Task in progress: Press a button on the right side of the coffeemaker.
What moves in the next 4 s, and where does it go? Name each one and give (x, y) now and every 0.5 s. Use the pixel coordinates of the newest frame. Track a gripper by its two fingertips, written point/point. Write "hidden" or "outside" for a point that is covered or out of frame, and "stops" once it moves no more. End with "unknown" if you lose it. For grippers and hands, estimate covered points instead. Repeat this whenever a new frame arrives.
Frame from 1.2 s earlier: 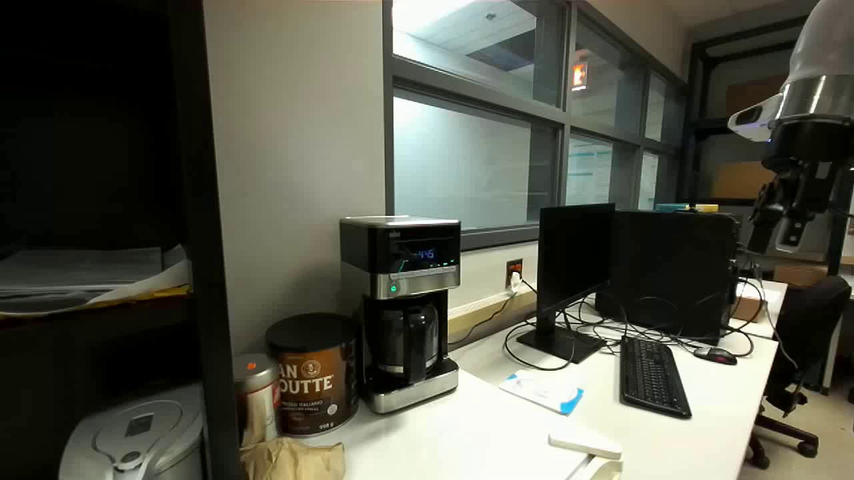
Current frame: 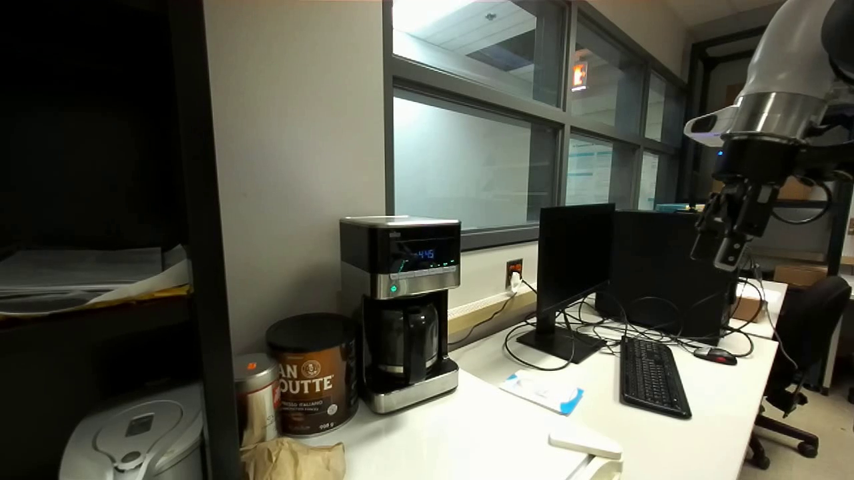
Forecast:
gripper: (699, 259)/(721, 268) (614, 279)/(622, 291) (532, 294)/(533, 295) (489, 280)/(489, 280) (464, 273)/(464, 274) (451, 271)/(451, 271) (444, 274)/(444, 275) stops

